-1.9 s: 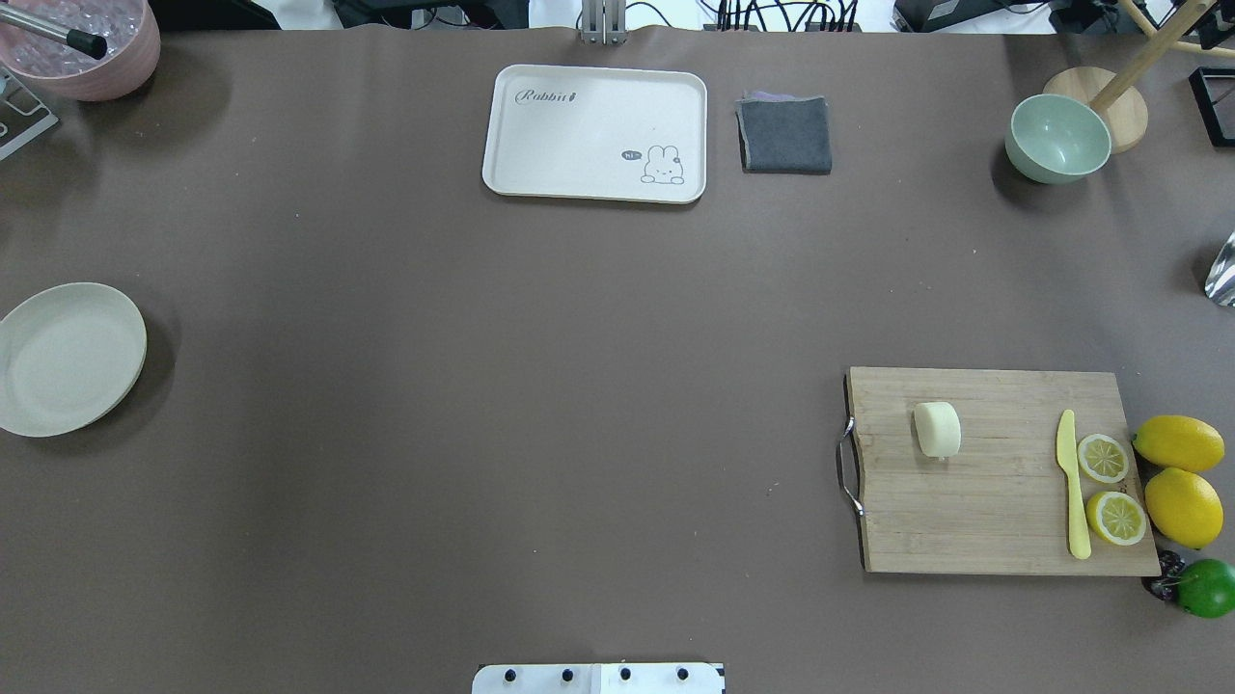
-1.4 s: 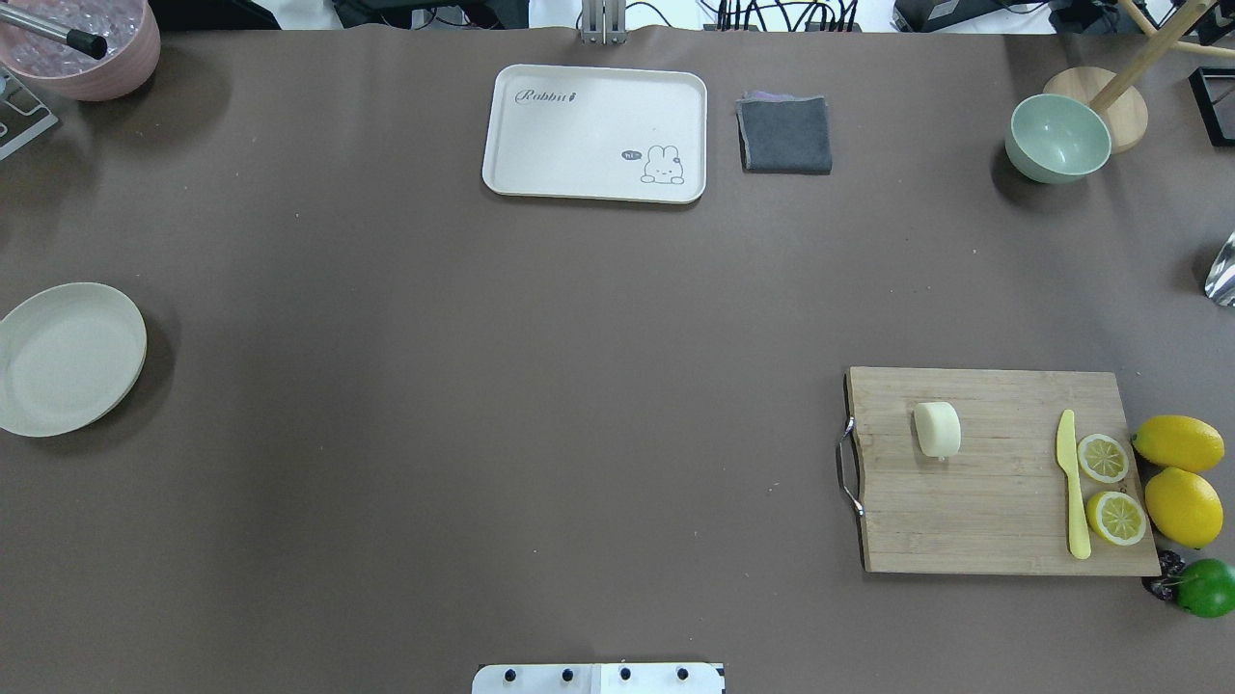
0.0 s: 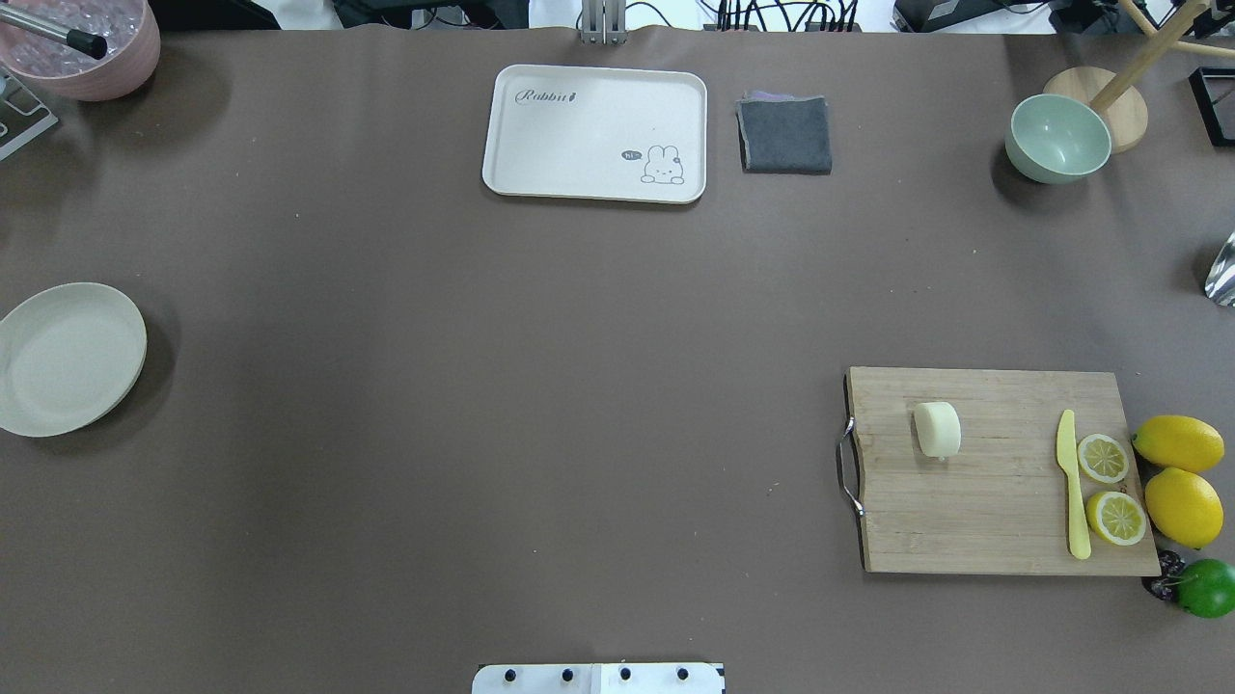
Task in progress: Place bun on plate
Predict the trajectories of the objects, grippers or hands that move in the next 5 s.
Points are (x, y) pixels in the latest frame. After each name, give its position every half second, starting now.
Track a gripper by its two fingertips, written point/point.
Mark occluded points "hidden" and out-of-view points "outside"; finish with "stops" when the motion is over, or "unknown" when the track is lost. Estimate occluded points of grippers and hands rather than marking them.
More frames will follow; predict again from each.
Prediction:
round white plate: (66, 359) (66, 359) (66, 359) (66, 359) (66, 359) (66, 359) (66, 359) (67, 360) (88, 308) (120, 226) (291, 194)
robot's left gripper: outside outside outside outside outside outside/(20, 330) (6, 325)/(39, 344) (20, 338)/(27, 343) (22, 277)/(26, 279) (56, 196)/(59, 196) (210, 168)/(213, 169)
robot's right gripper: (1198, 30)/outside (1195, 29)/outside (1195, 29)/outside (1199, 26)/outside (1209, 23)/outside (1214, 22)/outside (1218, 19)/outside (1220, 18)/outside (1218, 17)/outside (1198, 30)/outside (1190, 37)/outside

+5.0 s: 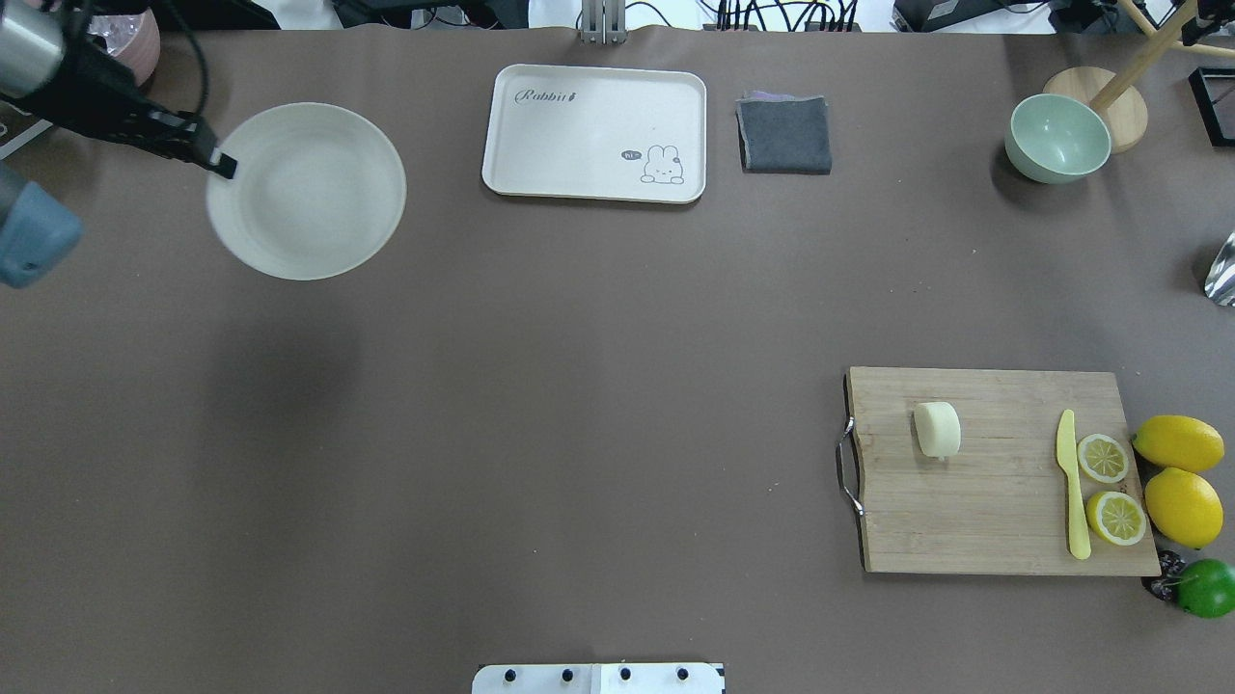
round white plate: (307, 191) (414, 266) (522, 342) (602, 399) stops
robot's left gripper: (231, 171)/(235, 171) (424, 233)/(427, 233) (502, 331)/(506, 332) (527, 378)/(537, 379) (465, 314)/(526, 317) (348, 218)/(407, 225) (249, 155)/(309, 161) (209, 144)/(271, 148) (176, 158)/(238, 163) (171, 163)/(234, 168) (166, 157)/(230, 162)
robot's right gripper: (1190, 38)/outside (1184, 50)/outside (1186, 51)/outside (1190, 54)/outside (1163, 64)/outside (1027, 150)/(1105, 146) (910, 273)/(984, 271) (935, 384)/(1002, 378) (891, 393)/(957, 391) (890, 406)/(956, 403) (891, 410)/(939, 407)

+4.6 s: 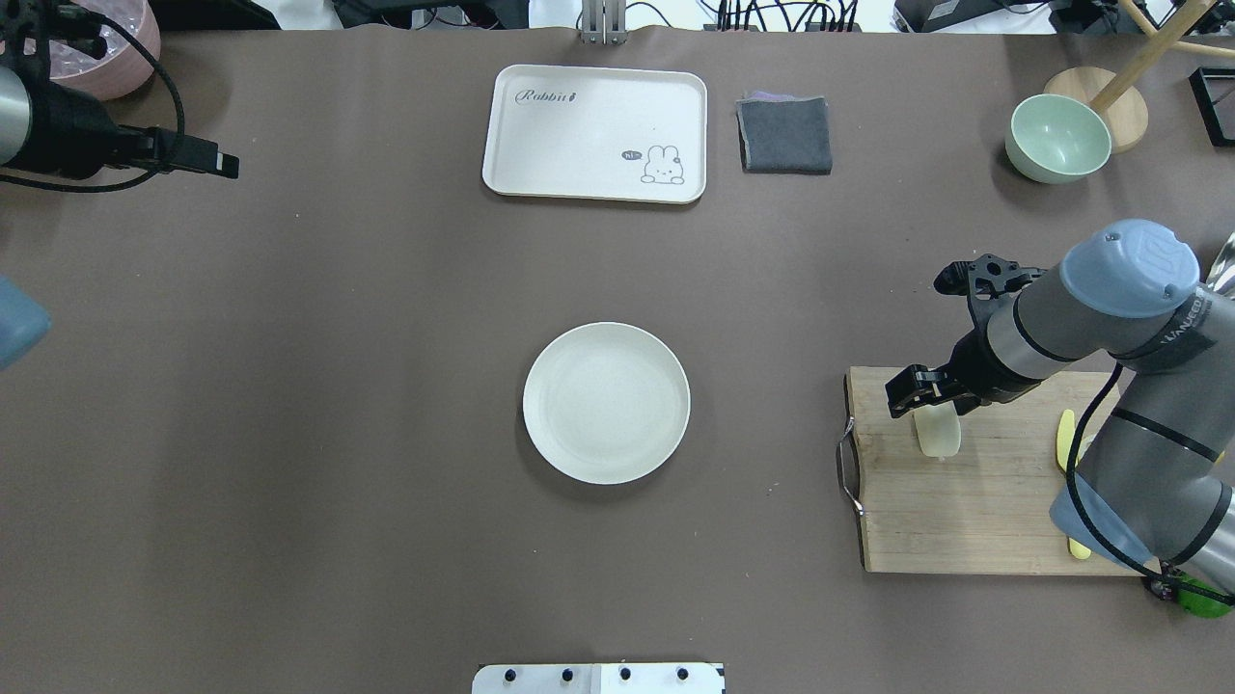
white steamed bun: (938, 428) (924, 431) (916, 413) (865, 349) (768, 323) (660, 370) (627, 389) (611, 401) (600, 409) stops
robot's left gripper: (171, 163)/(234, 168) (163, 157)/(228, 161) (163, 159)/(229, 162) (189, 179)/(254, 183) (236, 210)/(298, 217) (267, 206)/(330, 215) (272, 206)/(335, 213) (271, 206)/(333, 214) (250, 196)/(313, 202) (88, 129)/(153, 130) outside
robot's right gripper: (891, 409)/(955, 406) (897, 410)/(927, 408) (903, 396)/(909, 396) (862, 323)/(866, 323) (764, 294)/(768, 294) (654, 344)/(659, 344) (597, 382)/(602, 381) (581, 387)/(610, 383) (580, 339)/(648, 332) (674, 242)/(743, 240) (826, 155)/(895, 142)

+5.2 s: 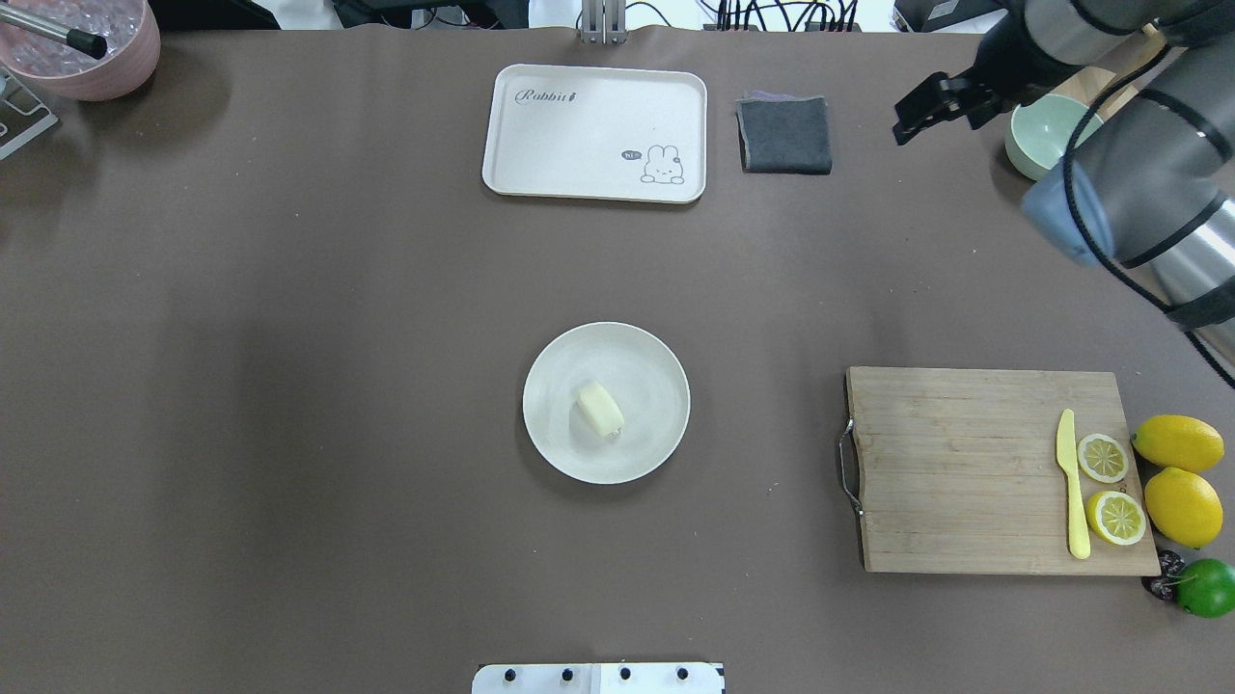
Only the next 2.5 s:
robot's right gripper: (898, 138)/(967, 123) (1101, 109)/(1174, 97) (1222, 110)/outside outside stops

